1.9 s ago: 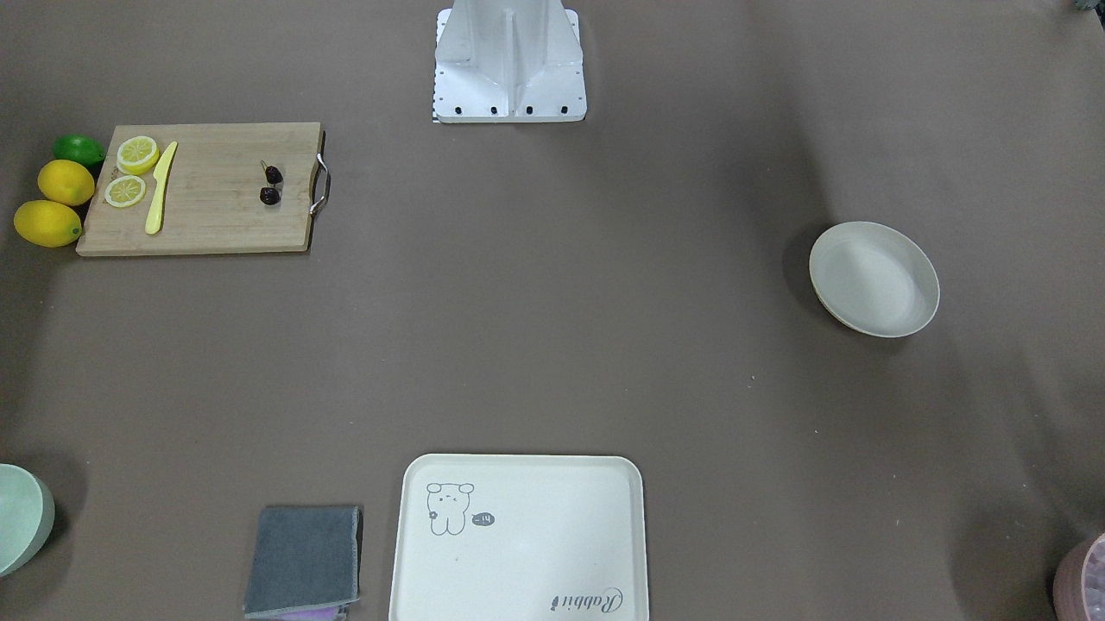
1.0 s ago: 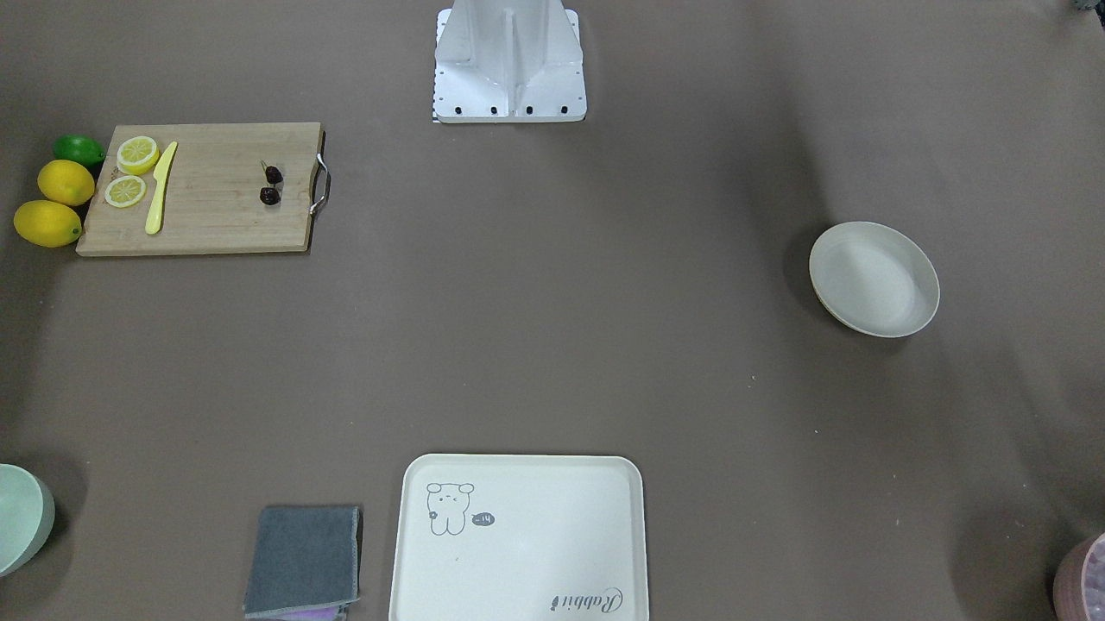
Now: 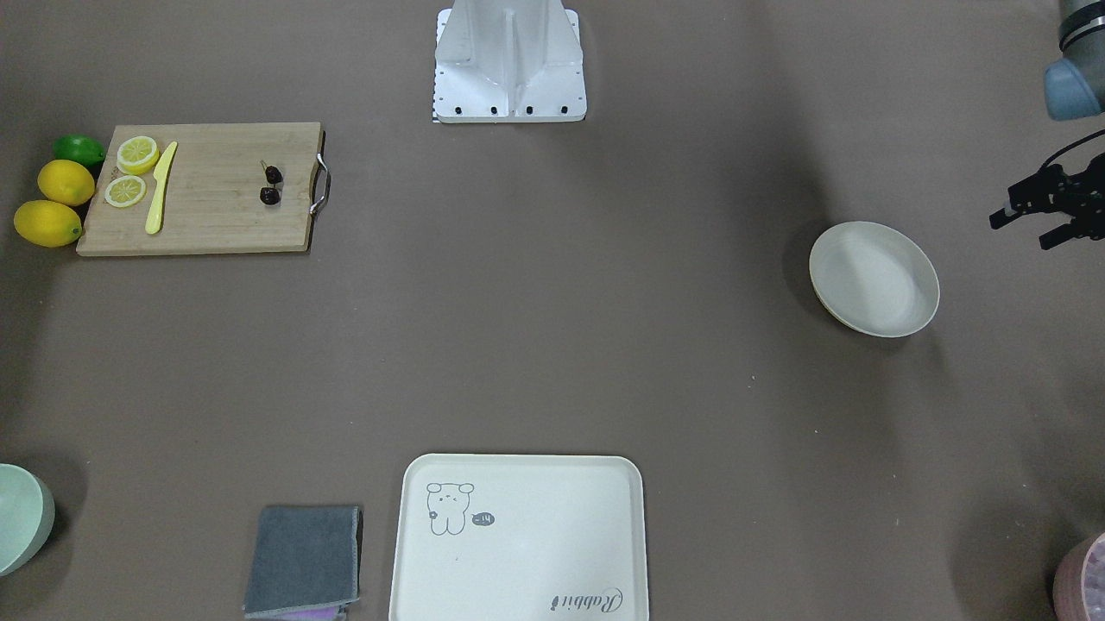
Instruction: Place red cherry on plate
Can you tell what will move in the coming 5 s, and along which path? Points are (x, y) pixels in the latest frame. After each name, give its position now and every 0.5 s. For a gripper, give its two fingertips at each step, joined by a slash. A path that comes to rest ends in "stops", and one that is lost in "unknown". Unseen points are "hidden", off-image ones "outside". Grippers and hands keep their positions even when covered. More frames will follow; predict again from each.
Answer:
round cream plate: (874, 278) (874, 278) (874, 278) (875, 278) (877, 278) (869, 271) (864, 260) (861, 248) (855, 261) (804, 283) (705, 283)
robot's left gripper: (1041, 243)/(995, 224) (992, 278)/(947, 260) (964, 289)/(921, 273) (956, 290)/(925, 277) (933, 287)/(913, 279) (912, 281)/(904, 278) (902, 270)/(896, 267) (910, 257)/(907, 255) (915, 262)/(912, 261) (863, 297)/(860, 296) (719, 296)/(716, 295)

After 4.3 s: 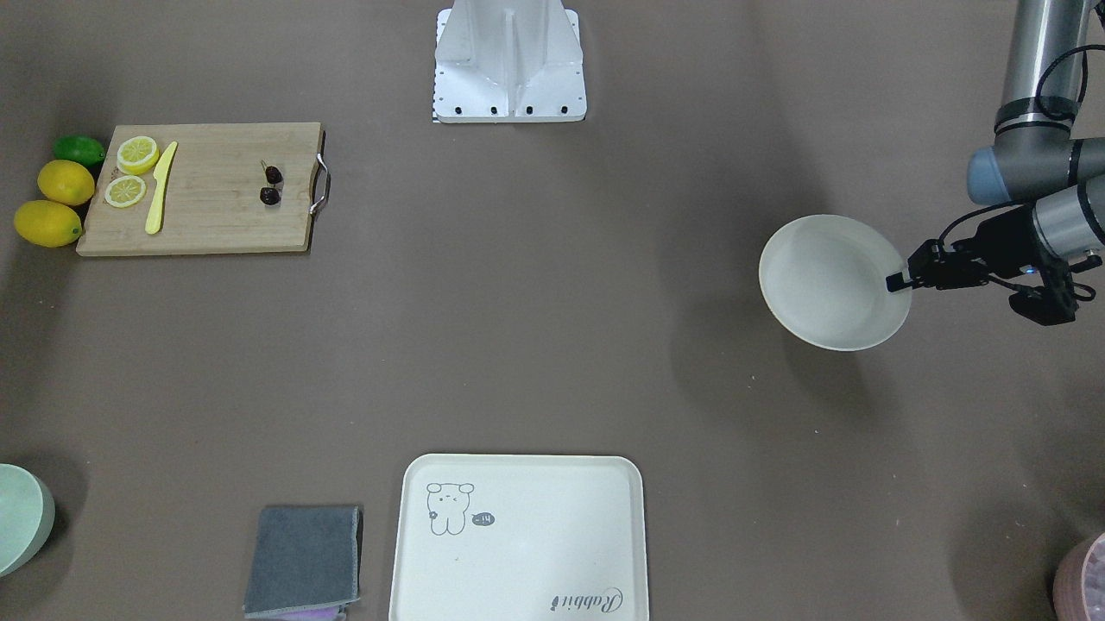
round cream plate: (836, 283) (737, 283) (638, 283) (550, 283) (543, 284) (536, 285) stops
robot's left gripper: (890, 288)/(887, 286) (770, 297)/(767, 296) (648, 291)/(644, 290) (606, 284)/(603, 283) (595, 282)/(590, 281) (634, 287)/(599, 279) (806, 283)/(763, 267) (957, 274)/(913, 256) outside/(1078, 251) outside outside
robot's right gripper: outside outside outside outside outside outside outside outside outside outside (77, 142)/outside

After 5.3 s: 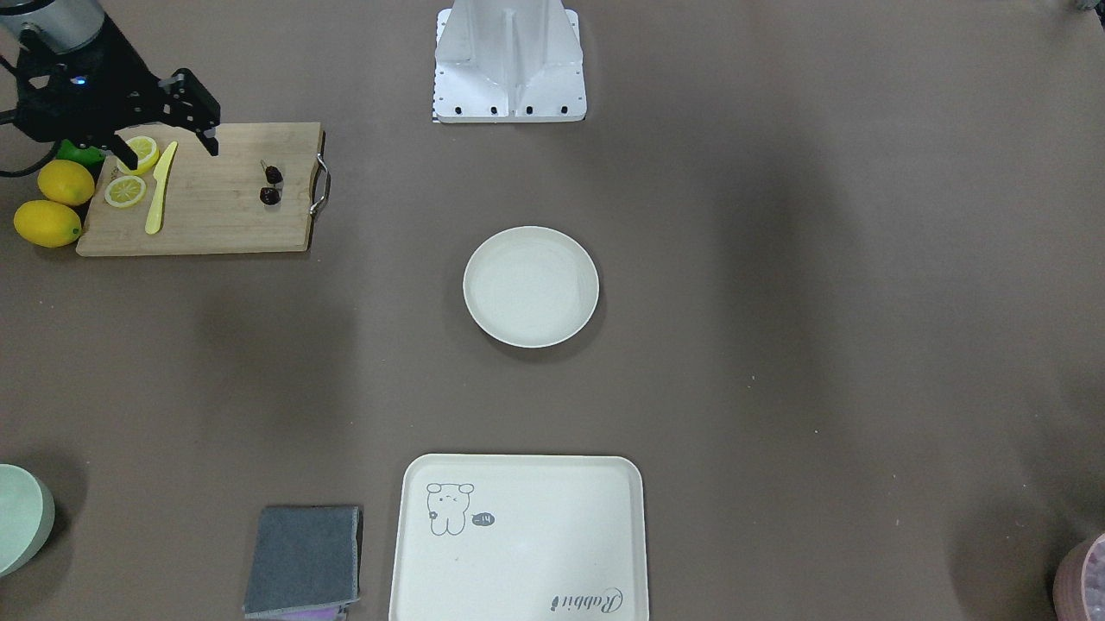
pair of dark red cherries: (271, 185) (271, 185) (271, 185) (271, 185) (271, 185) (271, 185) (270, 185) (269, 183) (264, 163) (245, 144) (217, 125)
robot's right gripper: (209, 151)/(134, 163) (281, 135)/(213, 142) (292, 148)/(229, 151) (280, 176)/(223, 182) (287, 170)/(232, 174) (291, 167)/(242, 170) (281, 165)/(246, 168) (266, 165)/(265, 165) (267, 150)/(266, 150) (228, 104)/(226, 104) (202, 84)/(200, 84)

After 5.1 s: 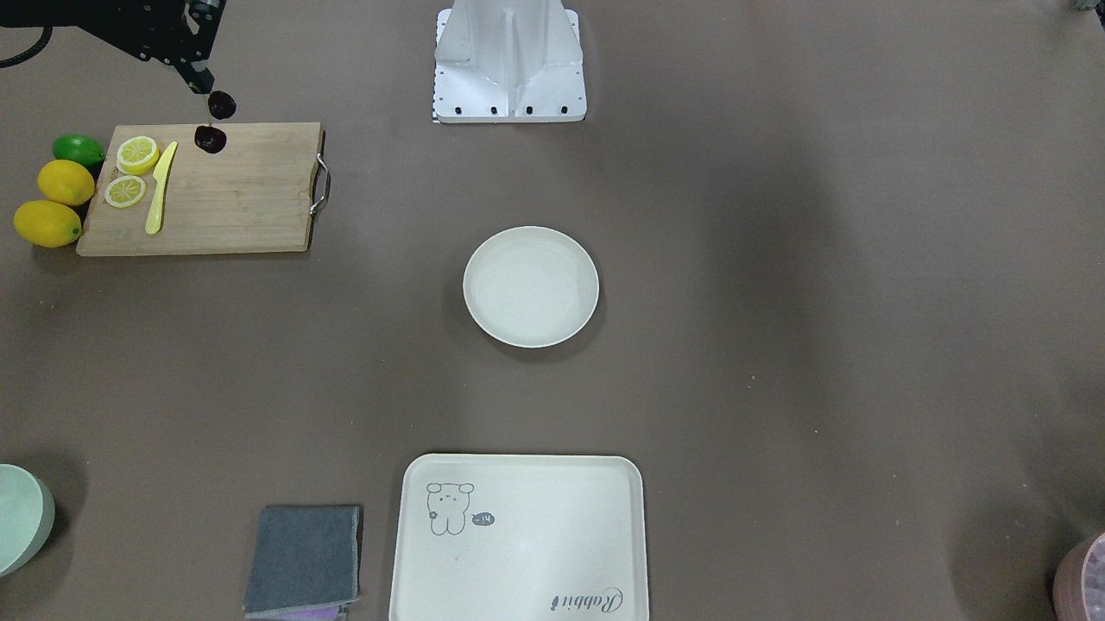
pair of dark red cherries: (214, 122) (331, 178) (448, 233) (500, 271) (512, 275) (523, 279) (531, 282) stops
robot's right gripper: (206, 88)/(205, 88) (317, 151)/(316, 151) (449, 209)/(448, 208) (503, 250)/(502, 250) (517, 248)/(516, 248) (523, 267)/(522, 267) (545, 266)/(521, 263) (549, 224)/(481, 216) (360, 221)/(277, 218) (99, 232)/(1, 243) outside

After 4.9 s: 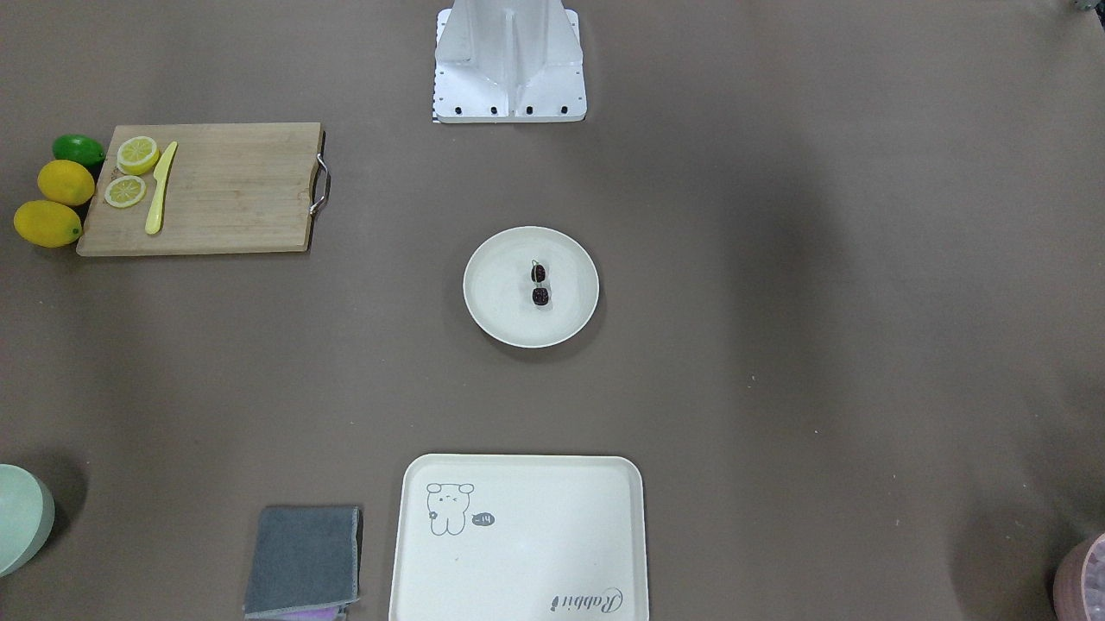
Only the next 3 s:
robot's left gripper: outside outside outside/(1095, 194) outside outside outside outside

